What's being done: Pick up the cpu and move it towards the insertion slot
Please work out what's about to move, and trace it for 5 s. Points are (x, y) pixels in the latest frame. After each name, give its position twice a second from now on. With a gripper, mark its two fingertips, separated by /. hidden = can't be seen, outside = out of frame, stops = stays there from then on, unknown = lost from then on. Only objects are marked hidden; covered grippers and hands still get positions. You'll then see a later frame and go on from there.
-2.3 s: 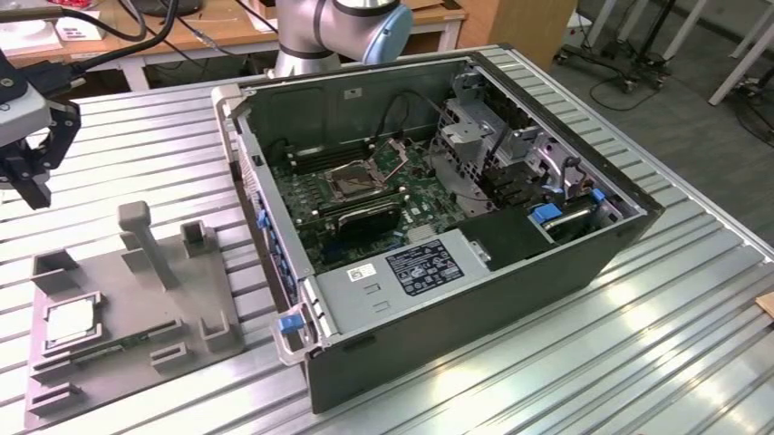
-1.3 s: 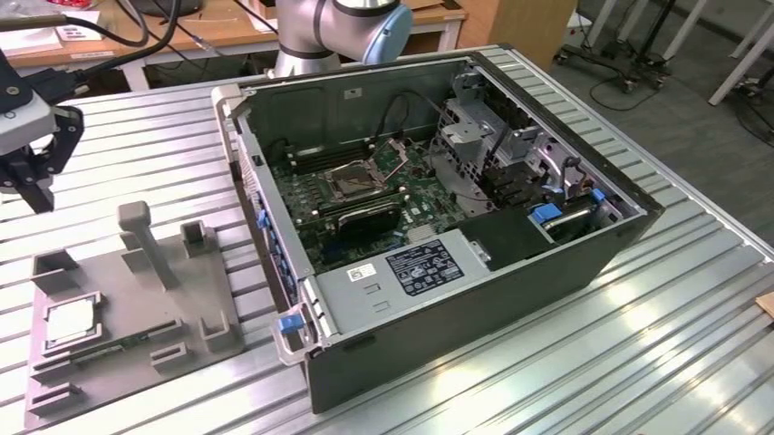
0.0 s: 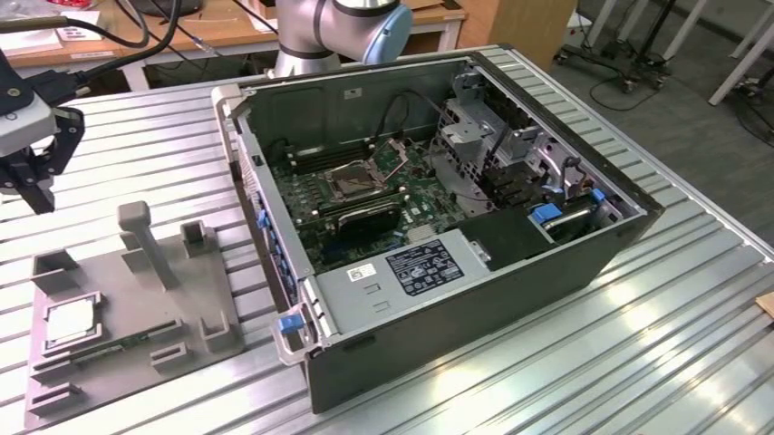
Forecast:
black two-finger gripper: (42, 213)/(50, 211) (44, 215)/(51, 213) (42, 218)/(49, 216) (36, 221)/(44, 220) (33, 223)/(40, 222) (30, 226)/(37, 224) (26, 228)/(33, 226) (25, 230)/(32, 229) stops

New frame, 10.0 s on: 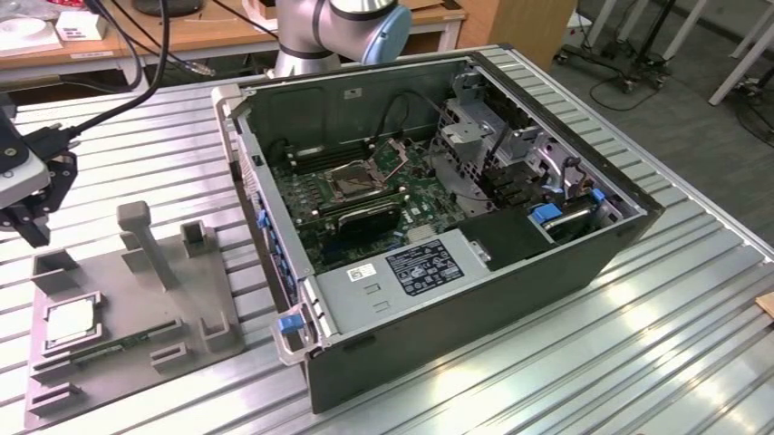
black two-finger gripper: (39, 245)/(46, 244) (39, 246)/(46, 244) (39, 247)/(46, 244) (40, 248)/(47, 245) (43, 252)/(51, 249) (47, 256)/(54, 253) (50, 259)/(56, 257) (48, 262)/(55, 259) (45, 264)/(52, 262) (41, 267)/(48, 265) (36, 271)/(43, 268)

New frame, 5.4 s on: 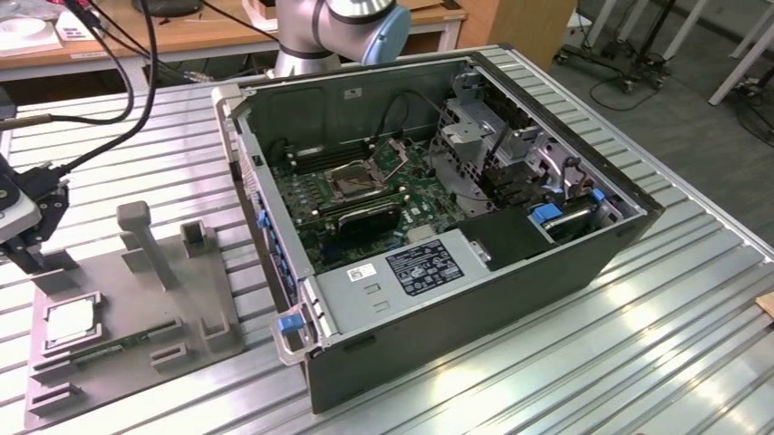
black two-finger gripper: (33, 273)/(40, 271) (35, 280)/(42, 277) (36, 287)/(44, 284) (38, 293)/(46, 291) (39, 296)/(46, 293) (40, 297)/(47, 295) (42, 301)/(50, 298) (46, 305)/(53, 303) (49, 309)/(57, 307) (52, 312)/(59, 309) (54, 315)/(62, 313)

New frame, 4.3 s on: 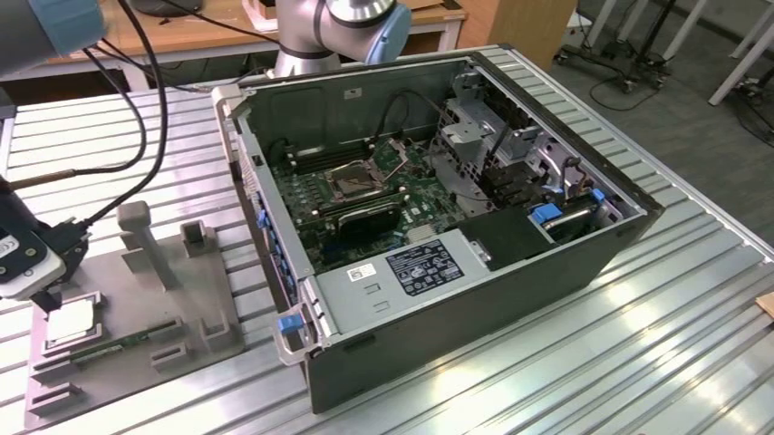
black two-finger gripper: (51, 311)/(58, 308) (53, 314)/(61, 312) (55, 316)/(62, 314) (56, 318)/(63, 315) (56, 318)/(63, 316) (57, 319)/(64, 316) (57, 319)/(65, 317) (58, 320)/(65, 318) (58, 320)/(66, 317) (54, 321)/(70, 316) (42, 324)/(79, 312)

